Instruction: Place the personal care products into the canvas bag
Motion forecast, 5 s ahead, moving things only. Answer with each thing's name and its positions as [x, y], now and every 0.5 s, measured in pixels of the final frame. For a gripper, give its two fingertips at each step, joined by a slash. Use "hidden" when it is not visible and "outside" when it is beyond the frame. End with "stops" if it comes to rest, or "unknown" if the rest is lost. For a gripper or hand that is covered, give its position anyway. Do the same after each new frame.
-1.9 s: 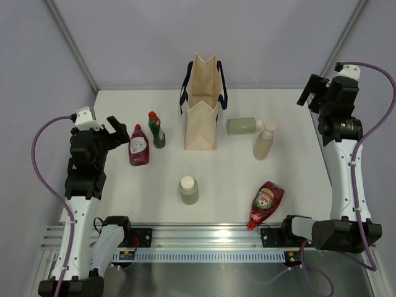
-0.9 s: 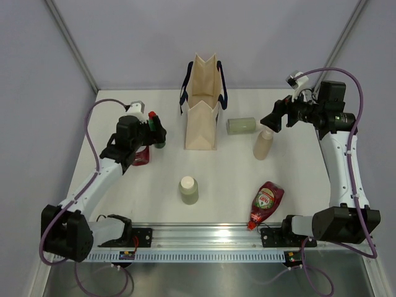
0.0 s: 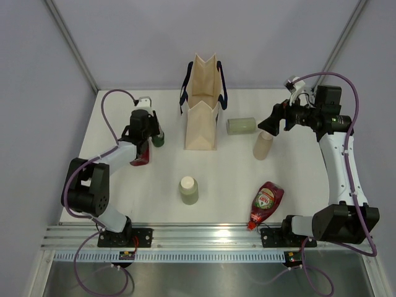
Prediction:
green dish soap bottle: [157, 130] [163, 101] [192, 62] [203, 96] hidden hidden hidden hidden hidden hidden hidden
beige pump bottle: [265, 141] [265, 141] [265, 141] [265, 141] [265, 141] [265, 141] [265, 141] [266, 135] [265, 133] [265, 134] [263, 130]
robot's left gripper: [152, 124]/[157, 124] [154, 95]/[162, 95] [187, 53]/[194, 54] [198, 84]/[209, 86] [196, 68]/[215, 70] [158, 67]/[182, 72] [148, 119]/[169, 121] [147, 127]/[168, 126] [153, 129]/[172, 129] [156, 130]/[175, 131] [157, 133]/[176, 134]
robot's right gripper: [259, 125]/[272, 114] [258, 126]/[270, 115] [257, 128]/[269, 117] [258, 130]/[270, 120] [260, 131]/[274, 122] [264, 156]/[281, 150] [257, 144]/[276, 143] [260, 133]/[275, 133] [256, 132]/[271, 130] [260, 132]/[271, 129] [262, 132]/[272, 131]

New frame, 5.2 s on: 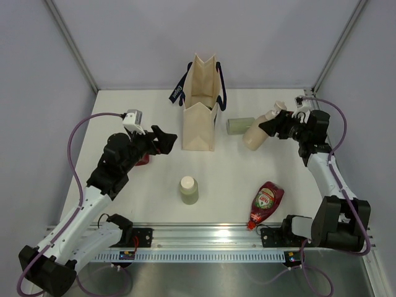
beige pump bottle: [262, 128] [235, 83] [201, 87] [202, 97] [207, 110] [207, 111] [207, 111] [207, 111] [207, 111] hidden hidden
red dish soap bottle with white label: [139, 147] [139, 147] [139, 147] [139, 147] [139, 147] [139, 147] [145, 143] [172, 115] [194, 46] [205, 77] hidden
robot's left gripper: [157, 134]/[176, 135] [157, 134]/[176, 135] [143, 145]/[163, 140] [120, 147]/[140, 138] [128, 148]/[148, 143] [129, 150]/[147, 148] [144, 151]/[151, 149] [174, 124]/[178, 121] [199, 48]/[203, 45] [206, 79]/[212, 77] [201, 99]/[217, 99]
robot's right gripper: [260, 124]/[269, 124] [226, 68]/[233, 65] [199, 86]/[208, 83] [197, 90]/[209, 83] [210, 81]/[221, 68] [228, 114]/[237, 102] [230, 115]/[239, 103] [242, 119]/[252, 109] [250, 120]/[261, 111] [258, 122]/[269, 113] [257, 127]/[267, 119]

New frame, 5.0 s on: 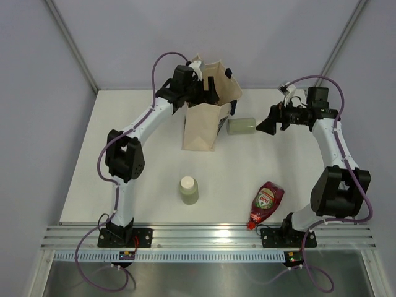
pale green bottle with white cap: [244, 126] [244, 126] [244, 126] [244, 126] [244, 126] [244, 129] [245, 133] [245, 137] [249, 143] [254, 148] [254, 153]
robot's left gripper: [201, 97]/[218, 98] [195, 74]/[214, 77] [156, 118]/[176, 122] [151, 135]/[171, 136] [152, 135]/[172, 137] [152, 136]/[172, 137] [153, 140]/[173, 141] [155, 142]/[174, 143] [156, 145]/[175, 147] [159, 146]/[177, 148] [161, 147]/[178, 150]
robot's right gripper: [257, 127]/[267, 119] [256, 129]/[258, 110] [246, 127]/[245, 109] [239, 122]/[241, 108] [247, 119]/[253, 107] [247, 132]/[250, 119] [251, 145]/[253, 133] [248, 143]/[253, 132] [257, 146]/[262, 138] [256, 144]/[262, 141] [255, 143]/[261, 146]

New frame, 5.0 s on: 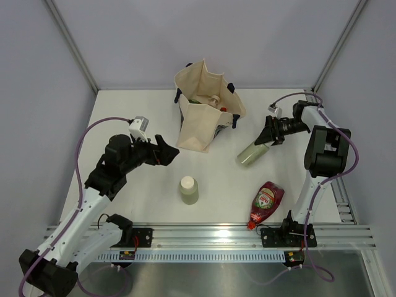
pale green bottle with white cap: [254, 153] [255, 139] [256, 120] [239, 89] [221, 104] hidden hidden hidden hidden hidden hidden
pale green bottle with white cap: [189, 190] [189, 190] [189, 190] [189, 190] [189, 190] [189, 190] [189, 190] [189, 190] [188, 188] [187, 180] [197, 148]
robot's left gripper: [161, 147]/[178, 150] [163, 148]/[180, 151] [165, 148]/[182, 151] [166, 147]/[183, 150] [163, 151]/[179, 154] [165, 158]/[182, 162] [170, 173]/[188, 181] [180, 177]/[199, 187] [180, 179]/[199, 189] [183, 177]/[196, 184] [184, 147]/[197, 147]
robot's right gripper: [255, 143]/[261, 146] [256, 132]/[261, 138] [259, 108]/[262, 117] [238, 71]/[239, 79] [204, 96]/[213, 93] [204, 96]/[216, 87] [223, 98]/[234, 90] [239, 130]/[248, 122] [239, 133]/[248, 125] [240, 133]/[249, 125] [241, 135]/[250, 129]

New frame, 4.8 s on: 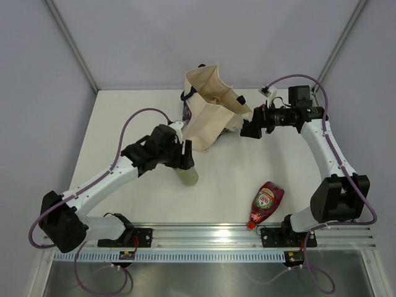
pale green bottle with white cap: [185, 171] [214, 113] [213, 75] hidden hidden hidden hidden hidden hidden hidden hidden
red Fairy dish soap bottle: [265, 203] [265, 203] [265, 203] [265, 203] [265, 203] [265, 203] [265, 205] [243, 176] [236, 182] [236, 177] [236, 149]
robot's left gripper: [179, 160]/[193, 164] [204, 108]/[215, 105] [202, 67]/[214, 63] [179, 87]/[195, 87] [173, 75]/[194, 74] [148, 81]/[170, 80] [144, 135]/[163, 133] [145, 136]/[164, 133] [150, 141]/[168, 138] [151, 144]/[168, 141] [155, 142]/[172, 139]
robot's right gripper: [241, 133]/[250, 126] [245, 134]/[254, 128] [255, 130]/[264, 125] [261, 140]/[267, 127] [276, 180]/[270, 159] [279, 212]/[267, 192] [273, 213]/[258, 197] [241, 172]/[241, 172] [235, 183]/[235, 175] [232, 184]/[233, 179] [232, 160]/[233, 158]

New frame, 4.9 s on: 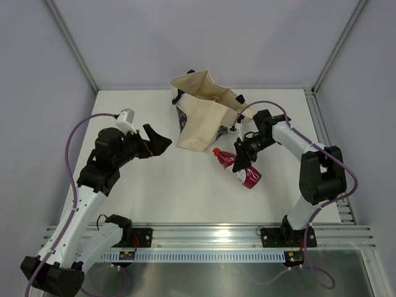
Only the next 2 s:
red Fairy dish soap bottle: [239, 169] [229, 96] [219, 90] [215, 108] [216, 109]
robot's left gripper: [154, 143]/[171, 140] [157, 141]/[173, 139] [155, 147]/[172, 145] [157, 150]/[173, 148] [151, 149]/[169, 147]
robot's right gripper: [233, 170]/[235, 167] [226, 85]/[229, 82] [211, 97]/[214, 94] [198, 105]/[209, 92] [244, 83]/[263, 77]

